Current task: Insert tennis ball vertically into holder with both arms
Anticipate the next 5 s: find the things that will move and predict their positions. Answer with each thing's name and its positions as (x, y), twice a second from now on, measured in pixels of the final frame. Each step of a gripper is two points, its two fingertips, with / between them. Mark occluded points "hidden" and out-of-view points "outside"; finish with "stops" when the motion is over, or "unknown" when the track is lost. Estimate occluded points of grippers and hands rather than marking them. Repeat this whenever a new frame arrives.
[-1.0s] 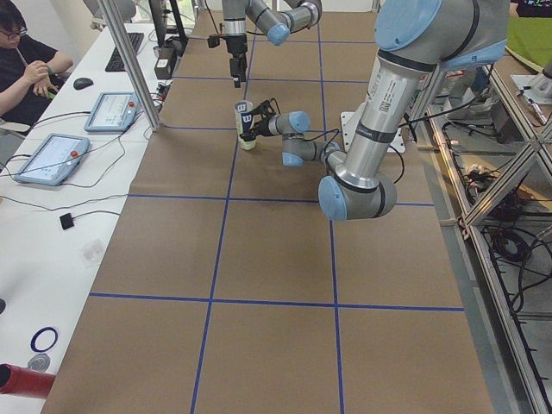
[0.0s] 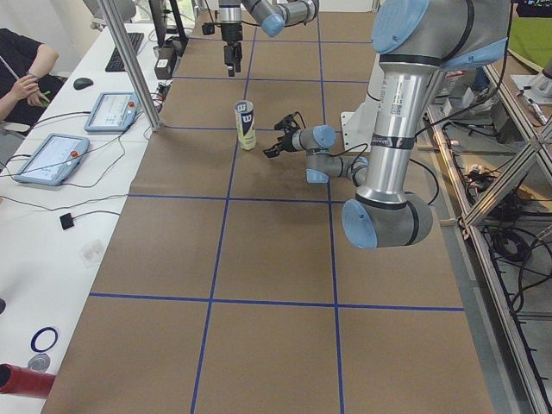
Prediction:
robot's left gripper: (265, 152)/(278, 140) (270, 158)/(285, 146) (235, 181)/(249, 167) (205, 203)/(219, 185) (188, 236)/(203, 215) (186, 259)/(200, 235) (186, 261)/(202, 235) (195, 276)/(208, 249) (197, 277)/(210, 250) (200, 280)/(213, 253) (212, 291)/(224, 263)
robot's right gripper: (232, 79)/(238, 75) (216, 55)/(222, 52) (217, 42)/(219, 37) (227, 34)/(227, 28) (238, 30)/(238, 24) (243, 27)/(244, 20) (248, 24)/(249, 17) (255, 18)/(256, 11) (262, 10)/(263, 5) (264, 5)/(267, 0) (265, 5)/outside

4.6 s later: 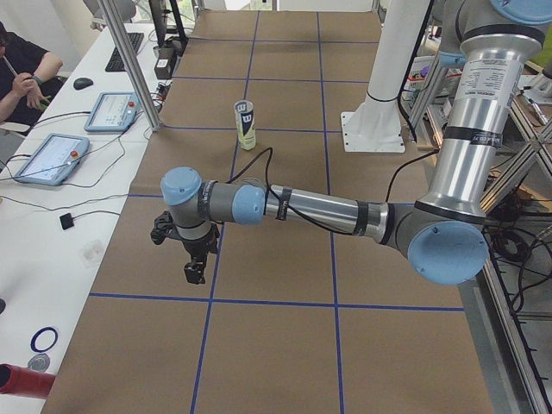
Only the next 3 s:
robot's left gripper: (202, 281)/(214, 254) (213, 292)/(225, 264) (220, 301)/(232, 272) (223, 299)/(235, 270) stops

